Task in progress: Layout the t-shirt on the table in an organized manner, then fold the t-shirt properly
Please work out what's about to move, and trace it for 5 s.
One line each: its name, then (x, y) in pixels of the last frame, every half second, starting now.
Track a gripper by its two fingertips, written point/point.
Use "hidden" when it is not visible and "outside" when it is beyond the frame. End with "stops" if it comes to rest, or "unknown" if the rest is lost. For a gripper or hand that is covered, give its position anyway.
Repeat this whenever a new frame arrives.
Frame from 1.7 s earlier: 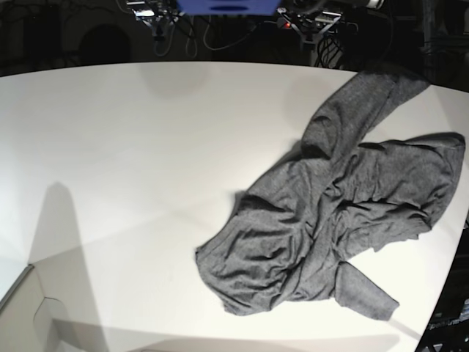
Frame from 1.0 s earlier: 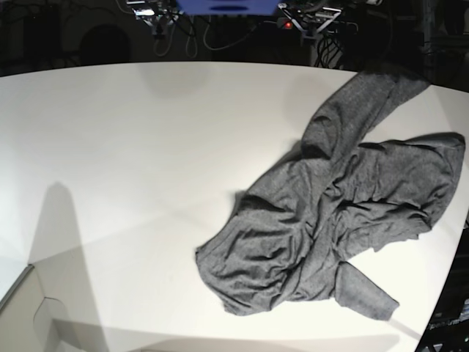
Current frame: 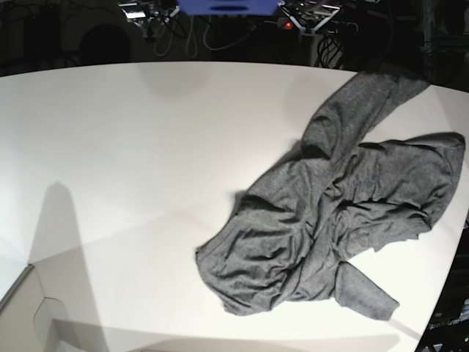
robot's left gripper: (299, 10)/(299, 10) (299, 13)/(299, 13) outside outside (360, 10)/(360, 10) (369, 31)/(369, 31) (410, 51)/(410, 51) (456, 125)/(435, 134) outside/(457, 135) outside/(462, 111) outside/(458, 107)
robot's right gripper: (160, 4)/(159, 4) (164, 0)/(163, 0) outside (130, 6)/(130, 6) (122, 19)/(122, 19) (117, 71)/(116, 71) (175, 114)/(156, 116) (226, 153)/(206, 156) (241, 177)/(208, 182) (243, 209)/(213, 215) (258, 207)/(229, 215)

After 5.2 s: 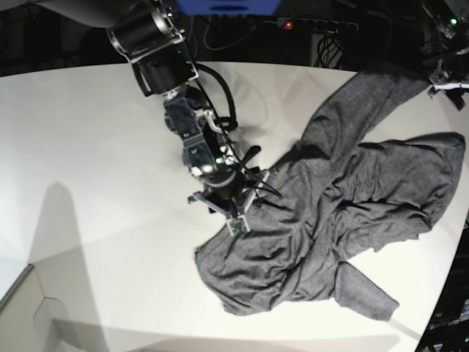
grey long-sleeve t-shirt: (334, 202) (324, 202) (294, 203) (261, 205) (244, 205) (244, 205) (245, 205) (248, 206) (263, 207) stops
robot's left gripper: outside/(457, 106) outside/(458, 118) outside/(461, 136) (441, 158)/(422, 171) (410, 225)/(390, 234) (354, 259)/(334, 263) (339, 246)/(327, 248) (360, 257)/(360, 258) (424, 301)/(424, 301) (440, 297)/(440, 297) (429, 202)/(417, 219)
robot's right gripper: (256, 203)/(236, 208) (198, 238)/(195, 239) (108, 251)/(106, 251) (111, 248)/(109, 248) (113, 242)/(111, 242) (127, 231)/(125, 231) (128, 228)/(126, 227) (128, 227)/(126, 227) (128, 225)/(126, 225) (123, 221)/(121, 221) (123, 222)/(121, 222)

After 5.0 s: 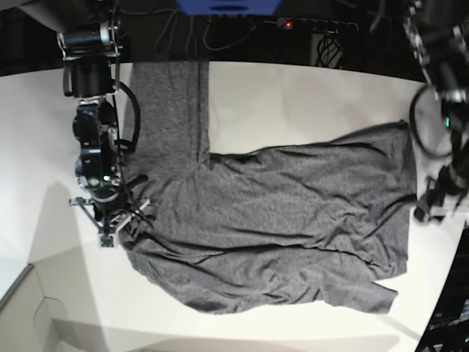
grey long-sleeve t-shirt: (260, 207) (260, 207) (260, 207) (261, 206) (267, 199) (274, 194) (278, 190) (277, 189) (269, 187) (259, 186) (255, 186)
robot's left gripper: (429, 211)/(416, 226) (417, 131)/(407, 148) (412, 123)/(403, 138) (406, 129)/(406, 130) (433, 132)/(432, 133) (449, 125)/(449, 126) (449, 116)/(448, 117) (447, 110)/(447, 111) (438, 104)/(438, 105) (424, 109)/(423, 110) (423, 104)/(423, 105)
robot's right gripper: (123, 223)/(121, 222) (125, 223)/(120, 223) (126, 221)/(120, 221) (125, 224)/(120, 224) (129, 235)/(108, 234) (124, 250)/(104, 248) (146, 258)/(123, 256) (149, 251)/(124, 249) (126, 247)/(124, 247) (101, 249)/(99, 248) (101, 250)/(99, 250)

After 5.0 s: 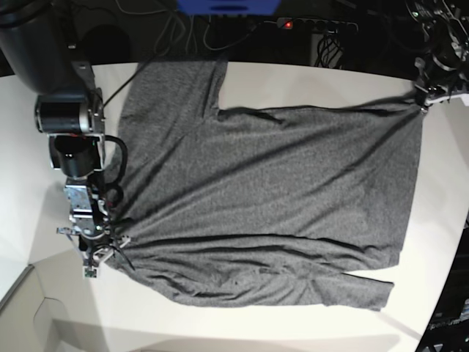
robot's left gripper: (423, 104)/(423, 105) (441, 93)/(437, 105) (451, 188)/(446, 203) (414, 238)/(401, 249) (406, 227)/(392, 235) (391, 229)/(390, 229) (370, 236)/(369, 236) (355, 217)/(354, 217) (365, 197)/(354, 198) (410, 236)/(396, 242) (392, 233)/(380, 241)
robot's right gripper: (101, 250)/(99, 250) (101, 250)/(99, 250) (110, 249)/(108, 249) (112, 245)/(110, 245) (112, 245)/(110, 245) (112, 245)/(110, 245) (113, 244)/(111, 244) stops

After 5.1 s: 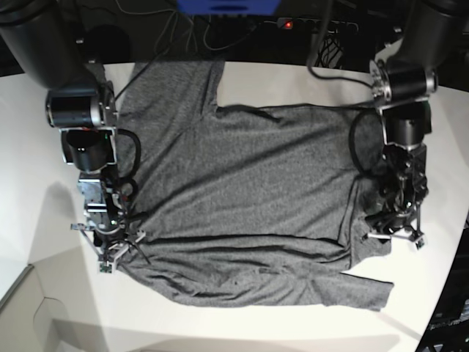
grey long-sleeve t-shirt: (251, 184) (251, 184) (255, 184) (258, 186) (260, 189) (259, 189) (258, 189) (256, 188) (256, 188) (256, 188) (260, 187)
robot's left gripper: (389, 232)/(378, 240) (373, 237)/(361, 242) (388, 249)/(387, 249) (408, 293)/(407, 293) (414, 300)/(413, 301) (423, 290)/(414, 295) (411, 241)/(404, 246) (438, 165)/(433, 171) (435, 137)/(429, 143) (420, 135)/(417, 139) (448, 130)/(447, 130)

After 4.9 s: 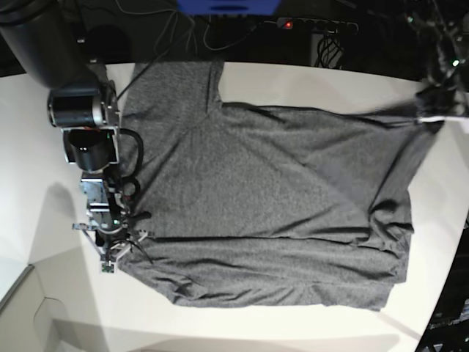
grey long-sleeve t-shirt: (259, 188) (267, 182) (267, 181) (264, 181) (259, 181) (248, 182) (239, 182) (236, 182) (233, 182) stops
robot's left gripper: (433, 132)/(433, 133) (446, 100)/(446, 100) (440, 98)/(440, 100) outside (448, 184)/(444, 193) (371, 247)/(363, 254) (388, 252)/(381, 259) (369, 254)/(360, 258) (369, 240)/(360, 242) (379, 266)/(369, 267) (364, 287)/(354, 289)
robot's right gripper: (118, 242)/(116, 242) (119, 243)/(117, 242) (119, 243)/(117, 243) (116, 243)/(114, 243) (112, 258)/(109, 258) (85, 258)/(83, 258) (77, 256)/(75, 256) (74, 249)/(72, 248) (74, 249)/(72, 248) (72, 231)/(70, 230) (73, 256)/(50, 250)

